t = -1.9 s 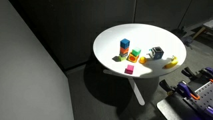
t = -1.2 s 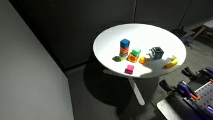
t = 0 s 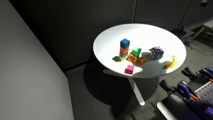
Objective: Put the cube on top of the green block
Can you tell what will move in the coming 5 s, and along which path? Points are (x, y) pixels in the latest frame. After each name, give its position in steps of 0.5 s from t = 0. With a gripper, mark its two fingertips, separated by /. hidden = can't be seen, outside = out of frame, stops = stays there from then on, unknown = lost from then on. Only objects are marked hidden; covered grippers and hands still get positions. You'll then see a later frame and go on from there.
gripper: outside/(203, 7) (193, 0)/(186, 9) (179, 6)/(174, 14) (173, 10)/(169, 15) (173, 11)/(170, 16) (173, 11)/(170, 16) (171, 16)/(168, 20) (167, 23)/(163, 28) (165, 30)/(160, 35) (166, 36)/(160, 40) (166, 39)/(158, 42)

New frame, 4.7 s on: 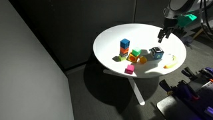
patterned soft cube: (156, 53) (156, 53) (156, 53) (156, 53) (156, 53) (156, 53) (157, 53) (157, 54) (155, 50) (152, 45) (148, 41)
gripper: (166, 38)/(160, 42) (165, 39)/(157, 43) (162, 41)/(154, 44) (161, 44)/(153, 47) (161, 47)/(153, 50) (162, 47)/(154, 50) (163, 48)/(154, 51) (161, 49)/(155, 52) (157, 48)/(154, 49) (155, 42)/(153, 43) (151, 37)/(150, 38)

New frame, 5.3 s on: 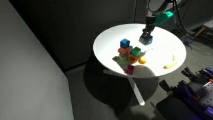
patterned soft cube: (146, 40) (143, 40) (143, 40) (142, 41) (141, 41) (140, 42) (140, 44) stops
gripper: (149, 36)/(147, 37) (146, 36)/(145, 37) (145, 36)/(144, 37) (144, 37)/(143, 38) (143, 37)/(142, 38) (143, 39)/(142, 40) (142, 40)/(141, 41) (141, 41)/(141, 42) (142, 41)/(141, 42) (143, 38)/(139, 43) (144, 37)/(139, 43)

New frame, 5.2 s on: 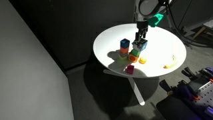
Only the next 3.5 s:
gripper: (144, 37)/(139, 43) (143, 37)/(138, 42) (144, 34)/(138, 39) (147, 32)/(141, 37) (154, 32)/(146, 37) (161, 31)/(152, 36) (165, 29)/(155, 34) (166, 27)/(156, 31)

